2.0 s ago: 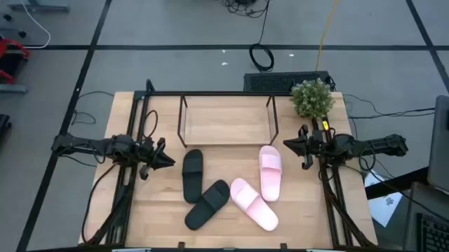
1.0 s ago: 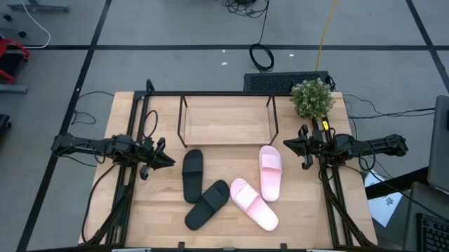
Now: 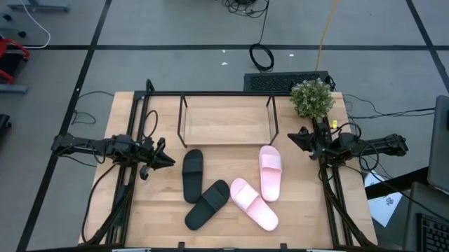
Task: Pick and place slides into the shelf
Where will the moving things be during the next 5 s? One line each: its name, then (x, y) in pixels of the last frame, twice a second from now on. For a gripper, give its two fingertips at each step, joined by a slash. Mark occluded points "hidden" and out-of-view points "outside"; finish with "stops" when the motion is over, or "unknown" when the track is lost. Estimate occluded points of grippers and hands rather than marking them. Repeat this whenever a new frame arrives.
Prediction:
robot's left gripper: (175, 164)/(173, 166) (166, 149)/(165, 151) (145, 144)/(143, 146) (169, 151)/(167, 154) (192, 168)/(192, 171) (194, 168)/(195, 171) (190, 182)/(190, 184) (191, 185)/(191, 187) (193, 179)/(194, 183) (192, 173)/(195, 180) (193, 173)/(195, 179)
robot's right gripper: (288, 133)/(288, 133) (306, 124)/(305, 124) (322, 111)/(322, 111) (327, 115)/(327, 115) (297, 144)/(297, 144) (283, 145)/(282, 145) (273, 142)/(273, 142) (271, 142)/(271, 141) (271, 142)/(270, 142) stops

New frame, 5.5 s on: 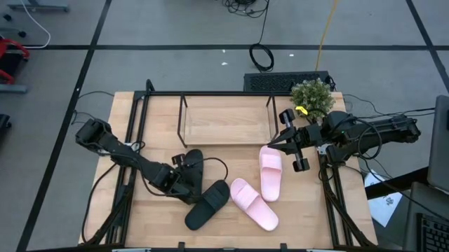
black slide sandal: (193, 176) (192, 173) (192, 172) (192, 172) (192, 172) (192, 172) (192, 172) (198, 179) (203, 172) (203, 149) (202, 123)
black slide sandal: (208, 204) (208, 204) (208, 204) (208, 204) (208, 204) (208, 204) (208, 204) (213, 214) (215, 218) stops
robot's left gripper: (194, 172)/(195, 178) (193, 168)/(195, 174) (196, 172)/(198, 178) (193, 166)/(195, 172) (194, 165)/(196, 171) (193, 165)/(195, 170) (190, 161)/(193, 166) (196, 170)/(196, 170) (195, 164)/(195, 164) (203, 124)/(203, 124) (200, 116)/(200, 116)

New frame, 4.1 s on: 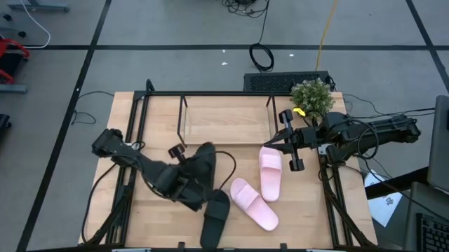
black slide sandal: (203, 170) (203, 144) (202, 123) (201, 123) (200, 122) (199, 122) (197, 121) (196, 122) (193, 125) stops
robot's left gripper: (199, 160)/(199, 160) (200, 117)/(200, 117) (201, 117)/(201, 117) (196, 114)/(196, 114) (195, 113)/(195, 113) (198, 113)/(198, 113) (196, 112)/(196, 112) (195, 113)/(195, 113) (192, 116)/(192, 116) stops
robot's right gripper: (264, 144)/(264, 144) (264, 144)/(264, 144) (263, 140)/(263, 140) (263, 137)/(263, 137) stops

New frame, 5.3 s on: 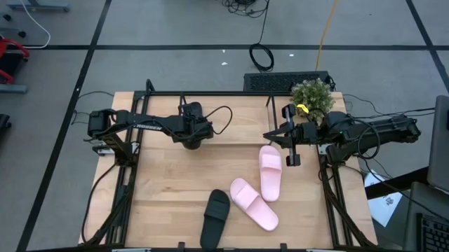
robot's left gripper: (192, 119)/(193, 120) (192, 118)/(193, 122) (193, 119)/(195, 127) (198, 129)/(200, 138) (204, 188)/(204, 199) (214, 215)/(215, 226) (211, 212)/(213, 223) (211, 208)/(212, 219) stops
robot's right gripper: (264, 135)/(264, 134) (264, 135)/(264, 135) (264, 135)/(264, 135) (264, 135)/(263, 135) (263, 135)/(263, 135) (262, 138)/(262, 137) (261, 139)/(261, 139) (261, 140)/(261, 140) stops

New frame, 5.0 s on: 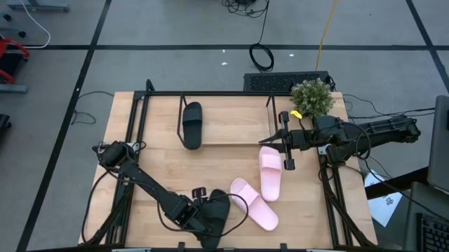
black slide sandal: (215, 218) (215, 218) (215, 218) (215, 218) (218, 215) (214, 215) (213, 215) (215, 208) (221, 176) (222, 134) (224, 120)
robot's left gripper: (211, 208)/(213, 219) (211, 207)/(212, 218) (211, 205)/(213, 216) (212, 209)/(213, 213) (214, 207)/(214, 207) (209, 204)/(209, 204) (209, 205)/(209, 205) (208, 200)/(208, 200) (215, 165)/(215, 165) (217, 122)/(217, 122) (221, 106)/(221, 106)
robot's right gripper: (259, 143)/(259, 142) (259, 143)/(259, 142) (259, 143)/(259, 142) (259, 143)/(259, 142) (259, 143)/(259, 143) (259, 143)/(259, 143) (259, 143)/(259, 143) (259, 143)/(259, 143) (261, 140)/(261, 139) (284, 112)/(284, 111) (290, 104)/(291, 103)

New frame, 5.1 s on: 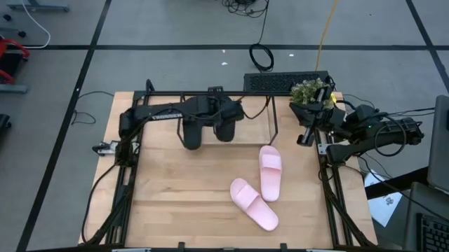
black slide sandal: (224, 119) (221, 117) (217, 118) (214, 122) (212, 124) stops
robot's left gripper: (222, 106)/(222, 106) (216, 105)/(216, 105) (212, 108)/(212, 108) (211, 111)/(211, 111) (209, 115)/(209, 115) (208, 115)/(208, 115) (207, 117)/(207, 117) (207, 116)/(207, 118) (207, 117)/(208, 121) (206, 119)/(207, 122) (204, 109)/(205, 113)
robot's right gripper: (290, 104)/(290, 103) (287, 100)/(288, 99) (286, 97)/(286, 97) (283, 99)/(283, 98) (281, 99)/(281, 99) (280, 100)/(280, 99) (280, 100)/(280, 99) (280, 100)/(280, 100) (280, 100)/(280, 100) (280, 100)/(280, 100) (271, 116)/(271, 115)

